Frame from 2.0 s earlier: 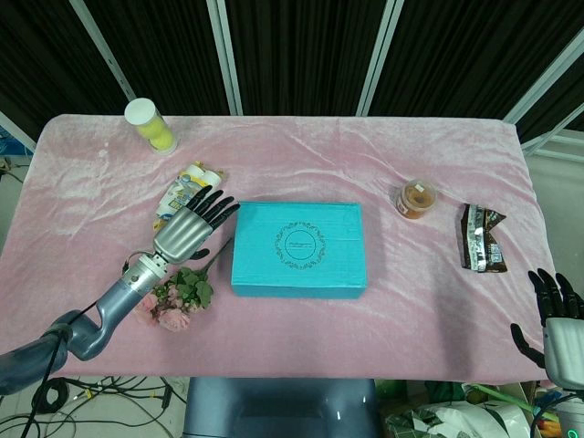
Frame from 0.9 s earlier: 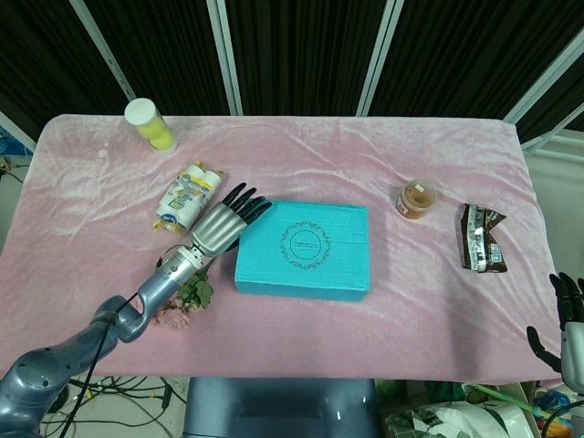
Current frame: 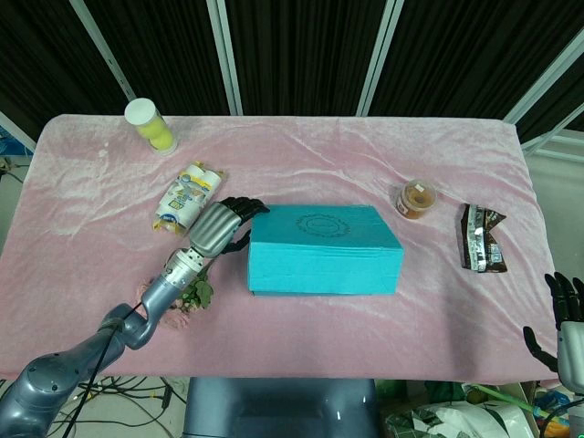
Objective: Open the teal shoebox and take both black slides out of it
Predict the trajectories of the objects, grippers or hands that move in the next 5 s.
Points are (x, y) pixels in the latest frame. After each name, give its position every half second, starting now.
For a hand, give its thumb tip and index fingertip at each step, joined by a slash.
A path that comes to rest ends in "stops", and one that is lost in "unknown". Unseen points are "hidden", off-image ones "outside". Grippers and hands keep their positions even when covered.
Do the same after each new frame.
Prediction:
teal shoebox: (323, 250) (319, 233) (327, 218) (320, 204) (319, 206) stops
left robot hand: (251, 231)/(269, 211) (248, 229)/(251, 195) (265, 207)/(255, 172) (265, 197)/(245, 165) (246, 222)/(242, 175) (262, 229)/(271, 186) (288, 228)/(300, 188) (298, 232)/(311, 195) (298, 235)/(312, 199) (297, 235)/(311, 203) (298, 235)/(310, 208)
right robot hand: (527, 328)/(547, 275) (524, 330)/(544, 277) (521, 332)/(540, 279) (521, 332)/(540, 279) (519, 331)/(537, 278) (522, 335)/(540, 282) (528, 336)/(548, 284) (536, 336)/(558, 285) (537, 337)/(560, 285) (540, 338)/(564, 287) (540, 340)/(565, 288)

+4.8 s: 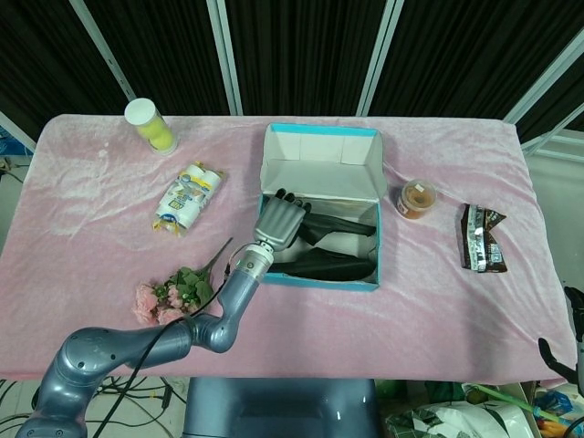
teal shoebox: (319, 207) (318, 213) (310, 208) (304, 203) (311, 202) (325, 203) stops
black slide sandal: (318, 226) (316, 225) (310, 219) (305, 213) (311, 211) (300, 209) (234, 205) (169, 203) (171, 224) (192, 242) (199, 247)
black slide sandal: (319, 266) (321, 271) (321, 264) (321, 258) (327, 257) (331, 262) stops
left robot hand: (297, 235)/(310, 207) (299, 234)/(309, 209) (297, 231)/(305, 205) (295, 228)/(302, 200) (292, 226)/(308, 194) (269, 230)/(289, 194) (208, 232)/(222, 193) (153, 234)/(158, 197) (142, 257)/(139, 195) (106, 285)/(95, 220) (99, 300)/(88, 240)
right robot hand: (541, 339)/(566, 288) (539, 340)/(563, 288) (538, 340)/(562, 288) (537, 340)/(560, 288) (537, 340)/(559, 287) (533, 335)/(554, 282) (524, 329)/(543, 276) (512, 324)/(528, 270) (469, 304)/(473, 246) (395, 277)/(383, 217) (364, 271)/(340, 216)

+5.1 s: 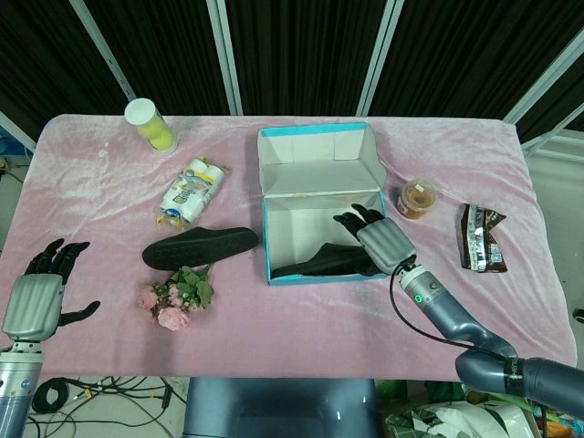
black slide sandal: (331, 262) (331, 262) (331, 262) (330, 264) (323, 264) (316, 264) (312, 254) (326, 239) (375, 222) (439, 225) (457, 227)
left robot hand: (99, 303)/(89, 244) (104, 297)/(91, 239) (90, 290)/(68, 234) (84, 295)/(59, 239) (79, 299)/(52, 244) (78, 301)/(52, 246) (83, 302)/(58, 246) (85, 302)/(61, 246) (85, 299)/(61, 243) (83, 305)/(58, 248) (80, 310)/(55, 253)
right robot hand: (360, 271)/(334, 217) (367, 271)/(345, 221) (366, 271)/(344, 229) (355, 274)/(335, 238) (346, 273)/(325, 241) (340, 272)/(318, 242) (337, 264)/(315, 232) (352, 250)/(334, 217) (399, 238)/(394, 201) (463, 249)/(457, 205) (475, 252)/(472, 209)

